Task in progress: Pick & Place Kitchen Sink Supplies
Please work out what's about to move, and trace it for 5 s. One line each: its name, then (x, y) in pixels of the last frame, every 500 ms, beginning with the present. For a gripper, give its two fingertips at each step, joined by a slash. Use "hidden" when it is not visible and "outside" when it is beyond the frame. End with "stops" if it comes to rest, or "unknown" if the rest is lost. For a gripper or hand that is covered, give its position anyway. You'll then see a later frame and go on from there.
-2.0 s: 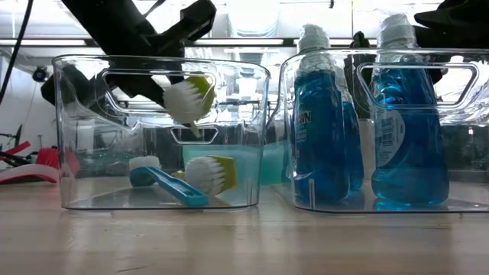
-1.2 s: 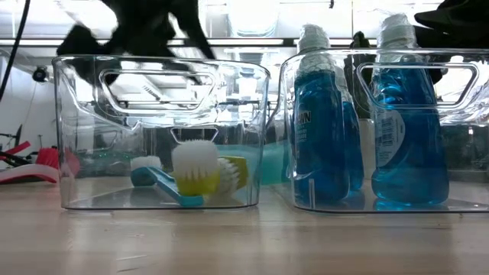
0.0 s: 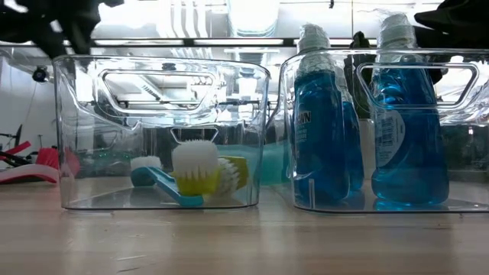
red and white dish brush: (32, 169) (32, 169) (32, 169) (32, 169) (33, 170) (37, 173) (41, 162) (55, 102) (107, 38) (156, 48) (153, 81)
robot's left gripper: (83, 67)/(95, 62) (22, 130)/(37, 129) (21, 140)/(35, 139) (3, 148)/(12, 153) (4, 163)/(12, 171) (12, 181)/(21, 186) (31, 178)/(35, 179) (59, 118)/(64, 116) (134, 34)/(138, 30) (194, 50)/(196, 46) (191, 81)/(195, 77)

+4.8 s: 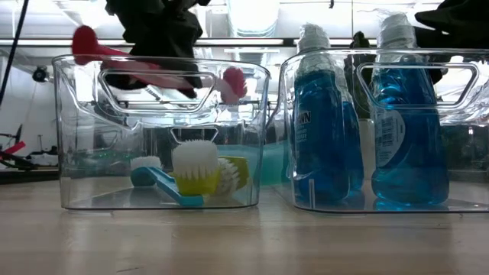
yellow scrub brush with white bristles: (196, 168) (185, 168) (174, 167) (170, 167) (178, 166) (180, 167) stops
yellow scrub brush with white bristles: (219, 176) (213, 176) (207, 176) (206, 176) (213, 176) stops
blue dish brush: (164, 182) (157, 182) (150, 182) (148, 182) (155, 182) stops
red and white dish brush: (157, 73) (147, 94) (137, 115) (133, 130) (138, 134) (136, 138) (135, 141) stops
clear plastic bin: (160, 132) (151, 132) (142, 132) (140, 133) (150, 134) stops
robot's left gripper: (194, 78)/(198, 74) (185, 92)/(189, 88) (186, 109)/(190, 105) (177, 140)/(182, 136) (181, 129)/(196, 116) (200, 49)/(200, 48) (146, 30)/(146, 30) (120, 19)/(120, 19) (118, 48)/(118, 48) (118, 70)/(118, 69) (118, 70)/(118, 70)

